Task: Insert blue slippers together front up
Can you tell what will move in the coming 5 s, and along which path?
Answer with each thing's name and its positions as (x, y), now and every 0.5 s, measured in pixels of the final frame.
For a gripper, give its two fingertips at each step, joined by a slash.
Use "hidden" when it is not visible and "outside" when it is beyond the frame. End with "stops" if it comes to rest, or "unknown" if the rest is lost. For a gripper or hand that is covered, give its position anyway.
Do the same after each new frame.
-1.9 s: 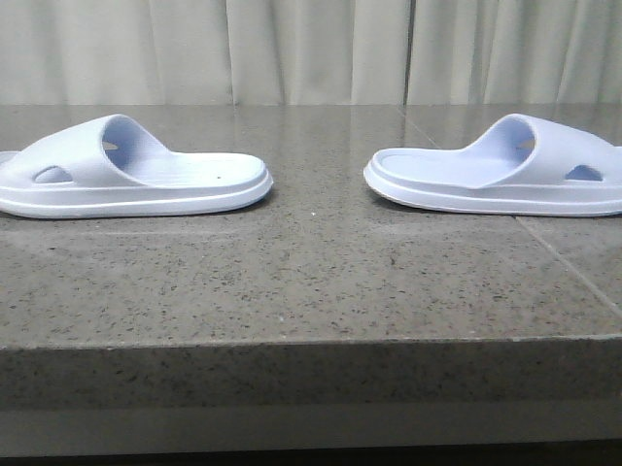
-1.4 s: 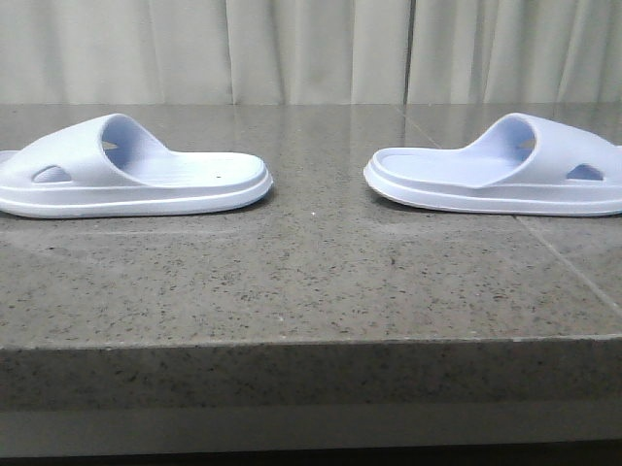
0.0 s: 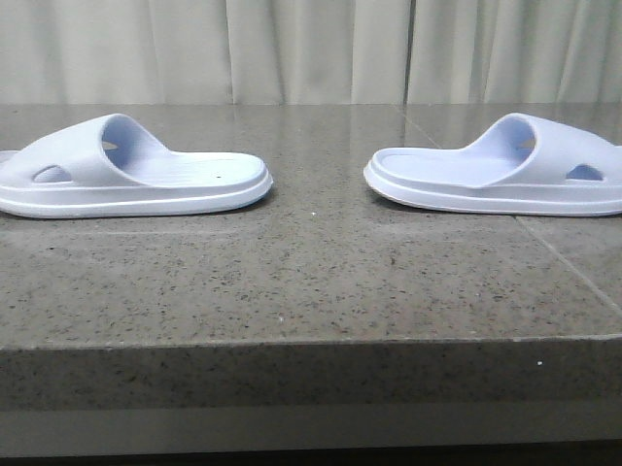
light blue slipper: (122, 175) (122, 175) (122, 175) (122, 175) (122, 175) (128, 173) (139, 174) (138, 158) (138, 145) stops
left gripper: outside outside outside outside outside (47, 142)/(12, 177) (39, 157)/(10, 182) (33, 103)/(5, 134) (29, 60)/(2, 95) stops

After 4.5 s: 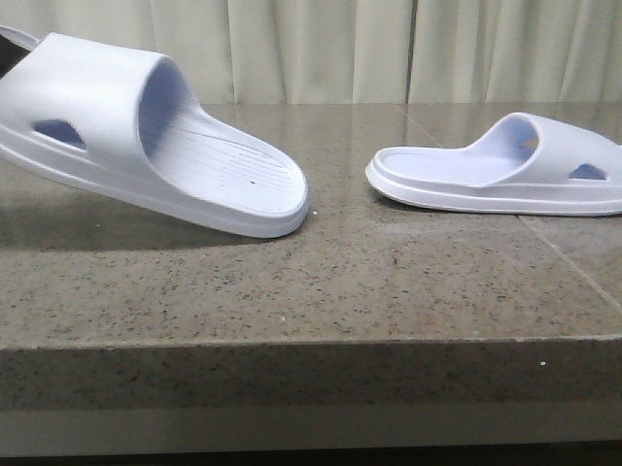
light blue slipper: (138, 145) (141, 144) (144, 142) (183, 151) (259, 173) (286, 190) (276, 196) (277, 194) (291, 188) (295, 182) (294, 184)
light blue slipper: (508, 173) (507, 170) (506, 168) (524, 126) (537, 80) (474, 120) (378, 156) (379, 154) (397, 145) (399, 140) (394, 139)
left gripper: (29, 60)/(2, 95) (33, 59)/(4, 93) (37, 57)/(6, 91) (75, 77)/(40, 105) (152, 130)/(111, 148) (180, 166)/(142, 182) (168, 174)/(132, 191) (171, 171)/(134, 189) (186, 163)/(149, 180) (194, 158)/(158, 173) (183, 161)/(148, 179)
right gripper: outside outside outside (609, 128)/(620, 160) outside outside (458, 125)/(494, 145) (463, 122)/(500, 142) outside outside outside

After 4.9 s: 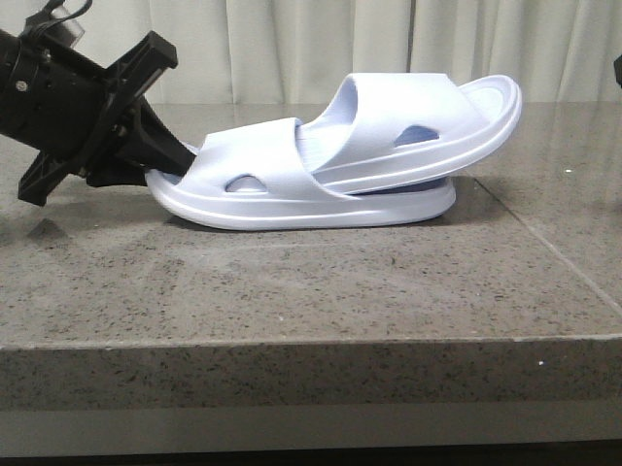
left gripper: (192, 165)/(158, 182) (144, 142)/(102, 169) outside outside outside outside outside outside outside outside outside

